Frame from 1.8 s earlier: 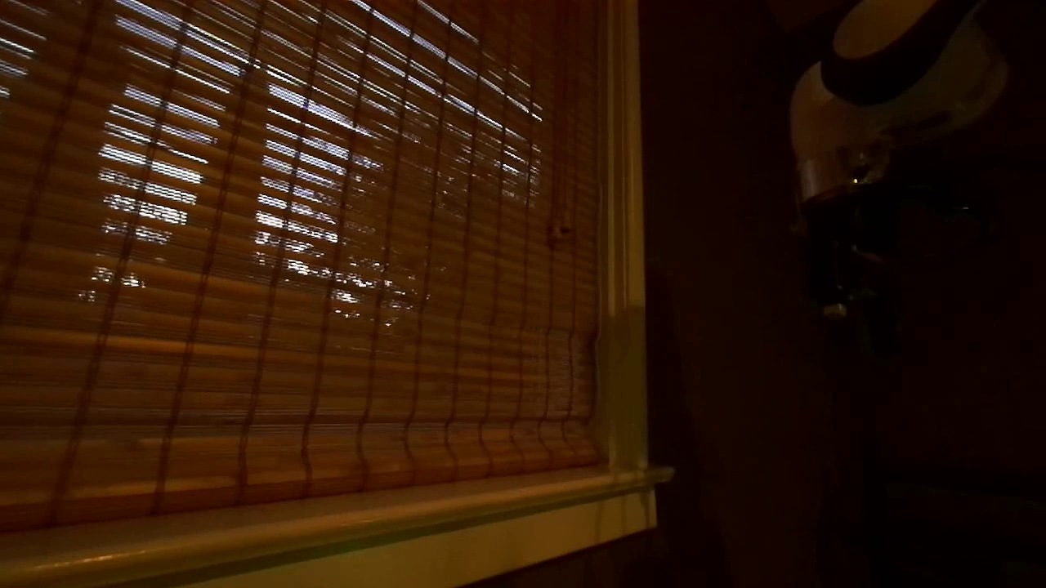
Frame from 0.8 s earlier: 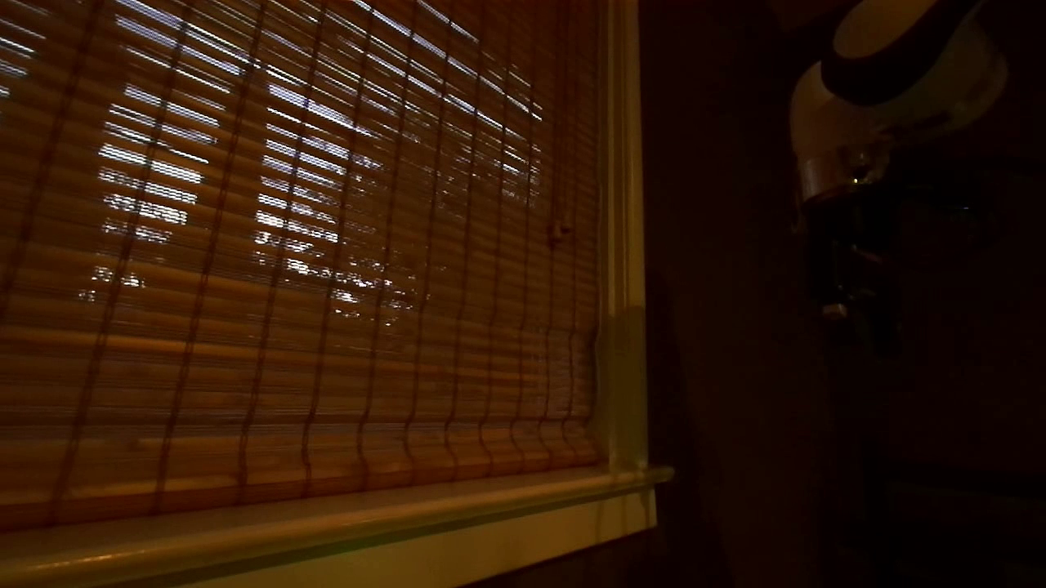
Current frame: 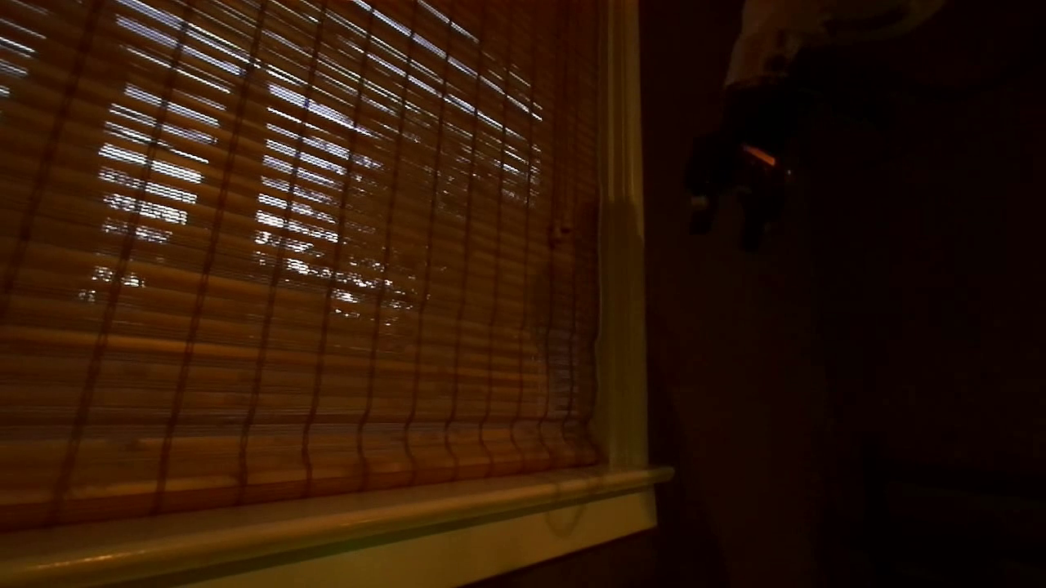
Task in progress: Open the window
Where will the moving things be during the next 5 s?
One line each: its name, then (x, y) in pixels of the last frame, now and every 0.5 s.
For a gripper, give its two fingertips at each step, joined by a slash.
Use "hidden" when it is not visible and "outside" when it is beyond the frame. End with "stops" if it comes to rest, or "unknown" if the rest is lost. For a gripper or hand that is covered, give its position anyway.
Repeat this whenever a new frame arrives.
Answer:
bamboo window blind: (299, 250) (299, 250) (299, 250) (299, 250) (299, 250) (299, 250) (299, 250) (299, 246) (301, 229) (303, 211) (305, 194)
pull cord with wooden tassels: (561, 229) (561, 229) (561, 229) (561, 229) (561, 229) (562, 227) (564, 226) (570, 227) (594, 233) (617, 240) (636, 248)
black robot gripper: (699, 230)/(750, 248) (673, 210)/(722, 230) (646, 189)/(695, 212) (598, 183)/(645, 206) (551, 176)/(595, 199) (552, 187)/(583, 203) (553, 199)/(570, 207) (559, 212)/(566, 215) (583, 233)/(591, 236) (608, 254)/(616, 257) (628, 274)/(637, 277)

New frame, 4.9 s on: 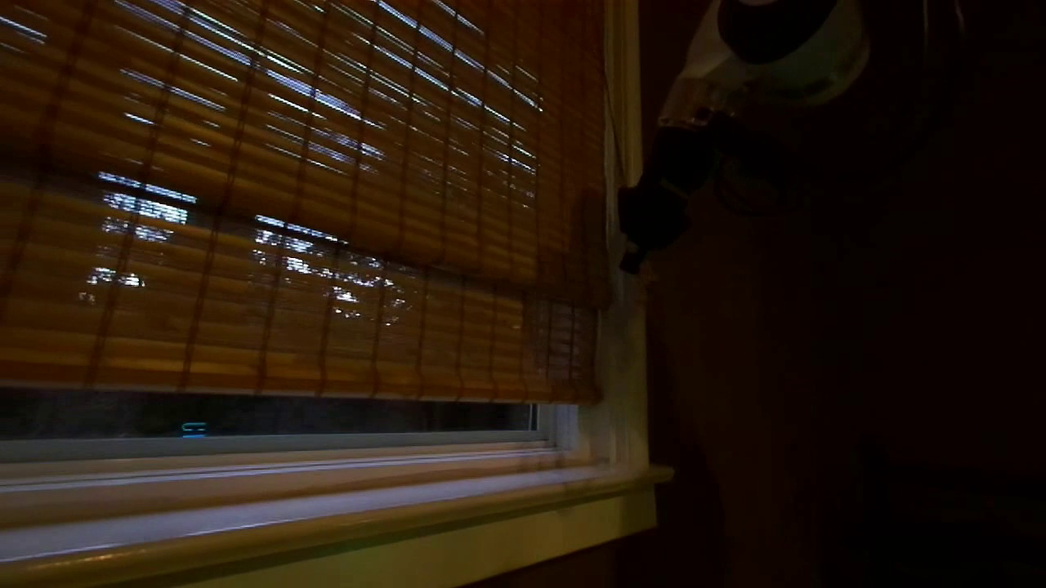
bamboo window blind: (304, 198) (307, 185) (311, 173) (317, 156) (328, 134) (345, 111) (367, 93) (377, 86) (382, 83) (371, 88) (371, 88)
pull cord with wooden tassels: (634, 245) (640, 257) (646, 270) (661, 283) (682, 301) (706, 318) (734, 332) (744, 341) (747, 346) (575, 338) (623, 384)
black robot gripper: (626, 269)/(634, 273) (635, 286)/(644, 289) (644, 302)/(653, 305) (662, 328)/(672, 331) (689, 365)/(699, 367) (723, 403)/(733, 405) (759, 441)/(770, 443) (771, 459)/(782, 460) (775, 469)/(786, 469) (820, 583)/(853, 578) outside

